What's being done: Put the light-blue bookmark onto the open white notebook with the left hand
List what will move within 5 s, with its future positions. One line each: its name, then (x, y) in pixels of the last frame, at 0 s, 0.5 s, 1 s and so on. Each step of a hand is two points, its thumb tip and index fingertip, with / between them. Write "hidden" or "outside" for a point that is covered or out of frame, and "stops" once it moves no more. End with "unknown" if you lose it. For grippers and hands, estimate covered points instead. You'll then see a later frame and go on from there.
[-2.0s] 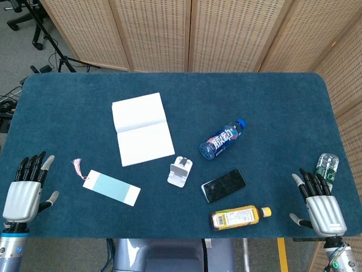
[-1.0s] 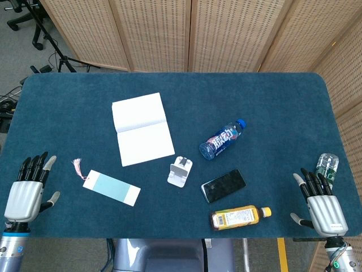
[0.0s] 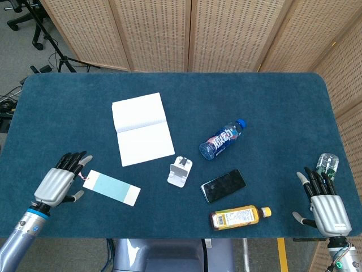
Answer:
left robot hand: (83, 192)/(92, 156) (95, 197)/(113, 168) (100, 196)/(116, 171) (104, 196)/(117, 173) (107, 198)/(120, 176) stops

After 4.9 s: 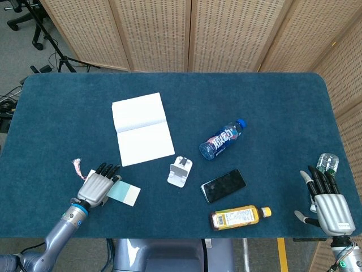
light-blue bookmark with pink tassel: (111, 188) (111, 186) (112, 180) (111, 169) (112, 159) (116, 148) (120, 146) (126, 141) (132, 139) (132, 137) (133, 137)
left robot hand: (107, 198)/(120, 178) (107, 196)/(120, 177) (107, 190)/(119, 170) (108, 179)/(119, 159) (109, 169)/(118, 147) (115, 159)/(123, 137) (120, 156)/(127, 133) (126, 152)/(132, 130) (133, 150)/(136, 128) (134, 148)/(136, 126) (135, 147)/(137, 126)

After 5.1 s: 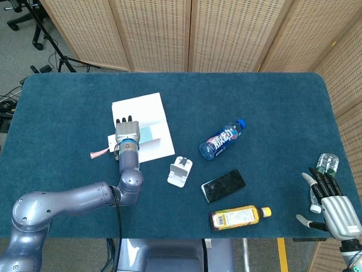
light-blue bookmark with pink tassel: (134, 137) (135, 135) (138, 134) (139, 134) (140, 133) (140, 132) (140, 131) (142, 134) stops
left robot hand: (135, 147)/(137, 126) (137, 146)/(137, 125) (141, 144)/(140, 124) (142, 143)/(142, 122) (142, 143)/(142, 121) (143, 142)/(142, 120) (142, 140)/(141, 118) (145, 142)/(144, 118) (147, 146)/(148, 118) (134, 151)/(135, 117) (110, 167)/(112, 131)

